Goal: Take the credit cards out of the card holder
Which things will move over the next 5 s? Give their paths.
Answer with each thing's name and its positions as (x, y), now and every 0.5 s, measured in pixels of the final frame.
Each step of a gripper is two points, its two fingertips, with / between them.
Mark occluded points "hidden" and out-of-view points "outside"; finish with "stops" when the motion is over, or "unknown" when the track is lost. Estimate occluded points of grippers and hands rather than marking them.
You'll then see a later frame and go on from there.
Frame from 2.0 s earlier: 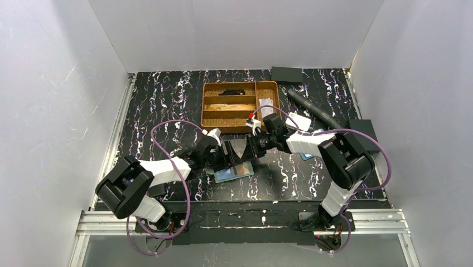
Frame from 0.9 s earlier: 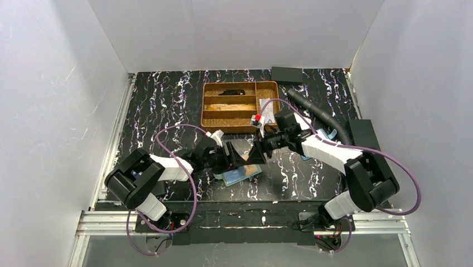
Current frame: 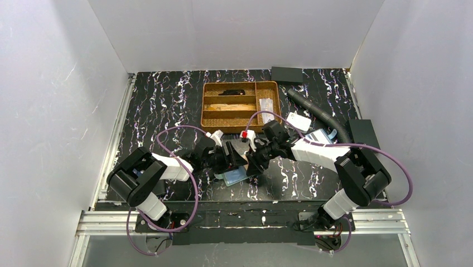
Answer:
robot's left gripper: (239, 167)/(247, 164) (239, 167)/(247, 164) (239, 167)/(247, 164) (239, 167)/(247, 163) (238, 167)/(247, 164) (235, 169)/(244, 165) (234, 169)/(242, 165) (236, 169)/(239, 164) (236, 169)/(238, 166) stops
robot's right gripper: (246, 175)/(248, 168) (247, 172)/(249, 167) (247, 175)/(248, 169) (247, 171)/(249, 166) (245, 169)/(248, 164) (246, 169)/(249, 163) (247, 168)/(250, 163) (246, 169)/(250, 163) (245, 171)/(249, 162) (251, 161)/(255, 152) (242, 181)/(245, 163)

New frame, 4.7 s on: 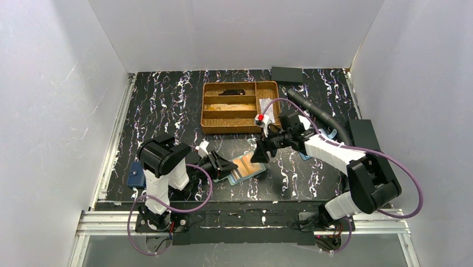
robot's right gripper: (250, 161)/(254, 153) (241, 182)/(244, 164) (238, 180)/(244, 161) (238, 180)/(244, 161) (239, 177)/(245, 159) (242, 172)/(249, 155) (246, 166)/(255, 150) (254, 154)/(266, 140) (244, 164)/(250, 152) (249, 161)/(257, 152) (253, 155)/(258, 147)

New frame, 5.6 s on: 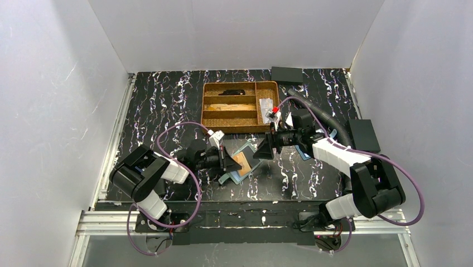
light green card holder: (243, 163) (245, 164) (247, 165) (248, 165) (249, 167) (247, 169) (244, 170) (242, 172) (237, 176) stops
gold credit card: (241, 164) (243, 166) (246, 167) (247, 168) (247, 169) (248, 169) (248, 169) (249, 170) (253, 163) (257, 158) (257, 126)
robot's left gripper: (242, 167)/(242, 167) (243, 168)/(243, 168) (246, 171)/(246, 171) (246, 171)/(246, 171) (243, 170)/(244, 172) (242, 169)/(242, 170) (242, 169)/(243, 170) (237, 170)/(237, 170) (232, 174)/(232, 174) (224, 175)/(225, 174) (205, 161)/(218, 162)
robot's right gripper: (253, 156)/(258, 148) (250, 162)/(253, 157) (249, 163)/(251, 159) (249, 161)/(249, 161) (250, 163)/(250, 163) (250, 163)/(250, 163) (250, 163)/(250, 163) (251, 162)/(251, 162) (255, 160)/(255, 160) (258, 157)/(258, 157) (258, 132)/(258, 132)

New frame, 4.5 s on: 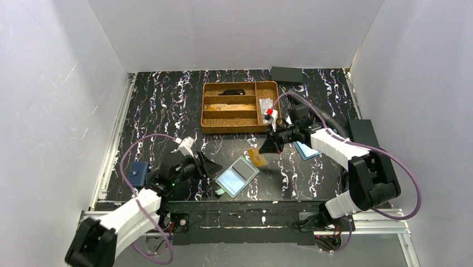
gold credit card: (257, 157) (257, 124) (254, 105) (252, 104) (253, 103) (253, 100) (251, 94) (249, 89) (245, 90) (241, 95) (239, 103)
robot's left gripper: (215, 166)/(222, 167) (204, 164)/(218, 165) (205, 165)/(218, 166) (206, 163)/(219, 165) (208, 142)/(223, 143) (203, 111)/(220, 111) (205, 99)/(222, 97) (201, 91)/(219, 92) (201, 92)/(218, 93) (201, 96)/(217, 97) (201, 101)/(217, 102)
robot's right gripper: (259, 151)/(259, 151) (257, 117)/(257, 117) (254, 101)/(254, 101) (252, 102)/(252, 102) (254, 101)/(254, 101) (252, 94)/(252, 94) (250, 89)/(250, 89) (251, 84)/(251, 84) (243, 87)/(243, 87) (241, 94)/(241, 94) (239, 102)/(239, 102)

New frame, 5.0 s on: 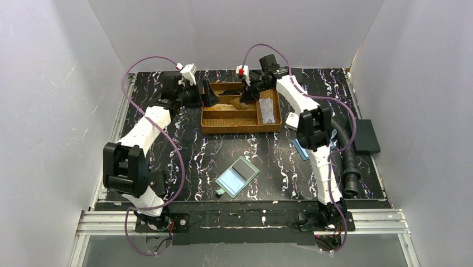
robot's left gripper: (202, 100)/(218, 100) (199, 98)/(215, 99) (195, 102)/(212, 99) (198, 116)/(211, 108) (202, 132)/(214, 122) (203, 142)/(215, 134) (217, 161)/(233, 156) (212, 173)/(231, 167) (215, 182)/(234, 174) (221, 189)/(238, 179) (215, 192)/(231, 182)
robot's right gripper: (240, 101)/(240, 101) (236, 97)/(238, 92) (240, 91)/(242, 85) (261, 103)/(265, 93) (276, 124)/(281, 113) (292, 134)/(299, 122) (290, 140)/(297, 127) (289, 153)/(296, 140) (289, 159)/(296, 147) (288, 158)/(295, 146) (287, 162)/(294, 150)

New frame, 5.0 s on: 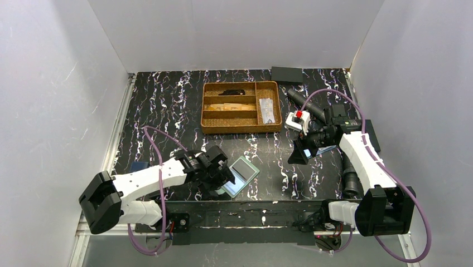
light green card holder: (237, 176) (237, 176) (237, 175) (232, 169) stops
robot's left gripper: (219, 193)/(234, 183) (214, 193)/(226, 185) (220, 191)/(221, 190) (211, 173)/(211, 173) (205, 149)/(212, 147) (193, 152)/(212, 143) (200, 165)/(215, 158) (209, 164)/(223, 161) (206, 167)/(220, 165) (202, 162)/(217, 163) (202, 160)/(217, 161)
robot's right gripper: (288, 161)/(294, 150) (287, 162)/(294, 150) (287, 162)/(294, 150) (288, 162)/(294, 151) (288, 162)/(294, 150) (287, 158)/(294, 146) (297, 151)/(306, 142) (297, 148)/(310, 137) (298, 142)/(312, 133) (311, 131)/(326, 126) (319, 123)/(335, 127)

